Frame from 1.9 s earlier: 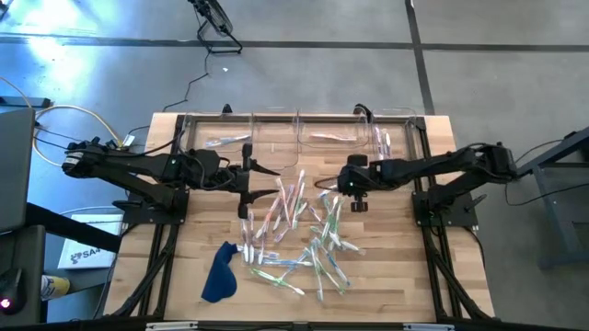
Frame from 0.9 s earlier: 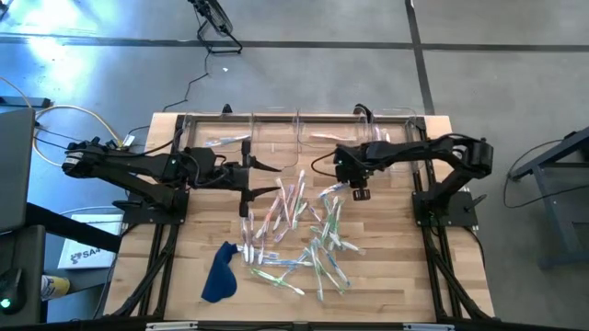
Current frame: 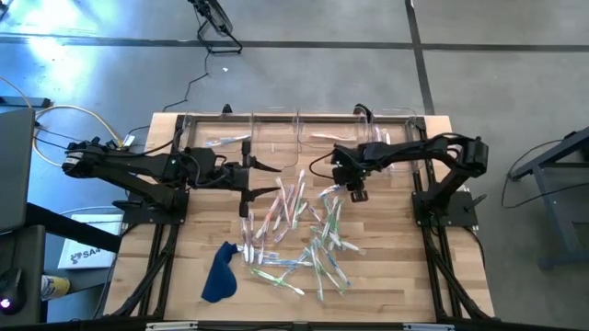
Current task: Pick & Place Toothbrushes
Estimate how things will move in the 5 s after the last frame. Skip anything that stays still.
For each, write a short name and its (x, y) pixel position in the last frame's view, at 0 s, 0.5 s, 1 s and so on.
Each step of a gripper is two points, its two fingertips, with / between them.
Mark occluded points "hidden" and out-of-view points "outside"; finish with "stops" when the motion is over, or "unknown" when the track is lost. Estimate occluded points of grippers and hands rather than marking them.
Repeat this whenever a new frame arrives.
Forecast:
robot's right gripper: (347, 187)/(346, 181) (348, 190)/(347, 184) (348, 189)/(347, 186) (348, 188)/(348, 186) (348, 187)/(348, 185) (349, 183)/(349, 183) (349, 183)/(349, 183) (349, 181)/(349, 179) (347, 181)/(346, 176) (349, 179)/(348, 170) (353, 178)/(353, 169)

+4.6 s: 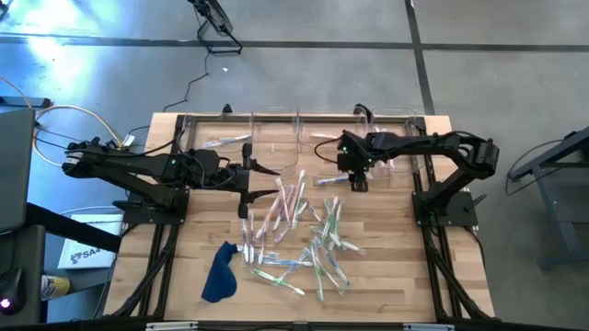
blue wrapped toothbrush: (343, 178) (343, 178) (343, 178) (343, 178) (343, 178) (343, 178) (345, 184) (348, 203) stops
robot's right gripper: (349, 178)/(349, 169) (353, 179)/(353, 170) (352, 179)/(352, 169) (349, 179)/(350, 170) (344, 177)/(344, 177) (338, 172)/(338, 172) (341, 179)/(341, 179) (346, 197)/(346, 197) (349, 205)/(349, 205) (347, 202)/(347, 202) (345, 201)/(348, 198)

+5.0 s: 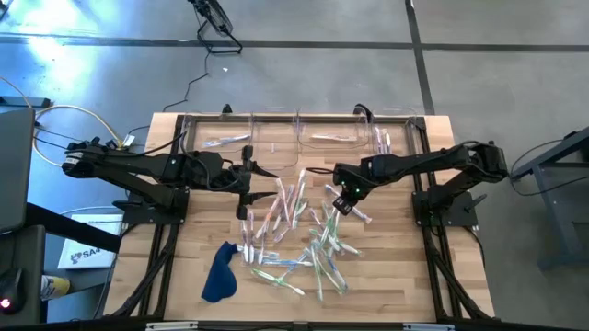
blue wrapped toothbrush: (348, 203) (348, 203) (348, 203) (348, 203) (348, 203) (349, 202) (348, 199) (346, 196) (334, 177) (324, 165) (322, 168)
robot's left gripper: (279, 178)/(278, 192) (279, 178)/(278, 192) (279, 178)/(278, 192) (279, 178)/(278, 192) (279, 178)/(278, 192) (279, 178)/(277, 193) (279, 178)/(277, 193) (279, 178)/(278, 193) (283, 166)/(283, 182) (296, 164)/(298, 178) (301, 152)/(303, 166)
robot's right gripper: (345, 201)/(348, 198) (343, 205)/(348, 200) (342, 200)/(347, 196) (338, 201)/(345, 195) (340, 204)/(347, 197) (341, 202)/(345, 198) (343, 200)/(344, 199) (341, 195)/(342, 194) (329, 173)/(329, 172) (320, 167)/(320, 166) (320, 170)/(320, 169)

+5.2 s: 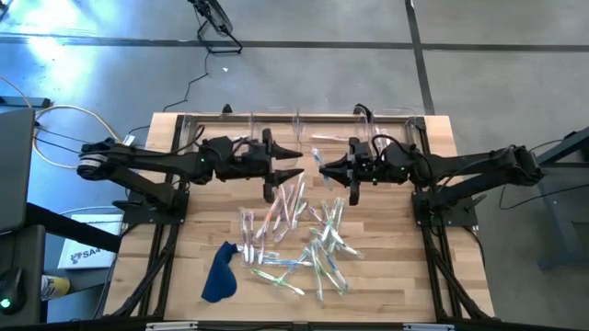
blue wrapped toothbrush: (322, 169) (322, 168) (321, 169) (318, 172) (315, 172) (315, 169) (315, 169) (310, 165) (267, 141) (237, 123) (226, 126)
robot's left gripper: (304, 155)/(305, 169) (308, 158)/(308, 173) (316, 157)/(317, 170) (319, 155)/(319, 168) (320, 159)/(320, 172) (320, 161)/(320, 170) (320, 165)/(320, 166) (313, 157)/(313, 158) (271, 131)/(271, 132) (242, 112)/(243, 113) (216, 124)/(216, 125)
robot's right gripper: (320, 170)/(320, 169) (320, 168)/(320, 167) (318, 171)/(318, 171) (316, 174)/(316, 173) (312, 172)/(313, 171) (313, 169)/(313, 168) (312, 170)/(312, 169) (318, 179)/(319, 165) (328, 182)/(330, 171) (323, 186)/(325, 177) (320, 189)/(321, 181)

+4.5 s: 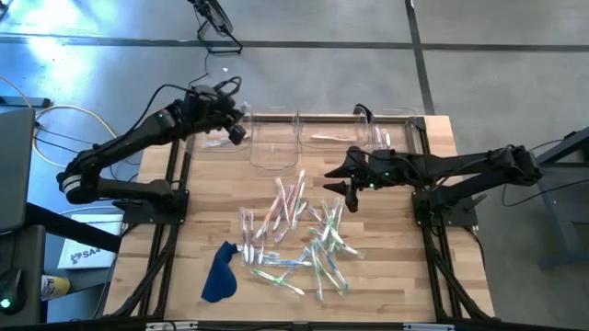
blue wrapped toothbrush: (237, 123) (226, 126) (223, 130) (226, 134) (229, 138) stops
robot's left gripper: (242, 112)/(243, 113) (216, 124)/(216, 125) (225, 124)/(225, 125) (224, 129)/(225, 130) (224, 124)/(230, 130) (229, 126)/(235, 132) (250, 115)/(255, 123) (276, 129)/(278, 141) (286, 164)/(284, 177) (285, 174)/(284, 187) (290, 175)/(288, 187)

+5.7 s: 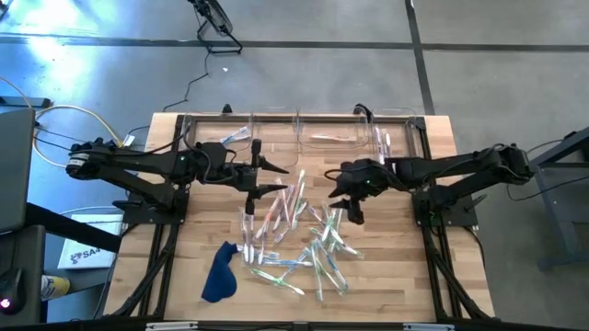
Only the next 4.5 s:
green wrapped toothbrush: (329, 222) (329, 222) (329, 222) (329, 222) (329, 222) (329, 222) (331, 220) (331, 214) (335, 188) (335, 173)
robot's right gripper: (330, 208)/(329, 199) (330, 224)/(327, 216) (331, 227)/(328, 219) (330, 224)/(327, 217) (332, 225)/(329, 219) (332, 225)/(329, 218) (330, 221)/(329, 217) (327, 213)/(327, 212) (331, 178)/(331, 177) (328, 173)/(328, 171)

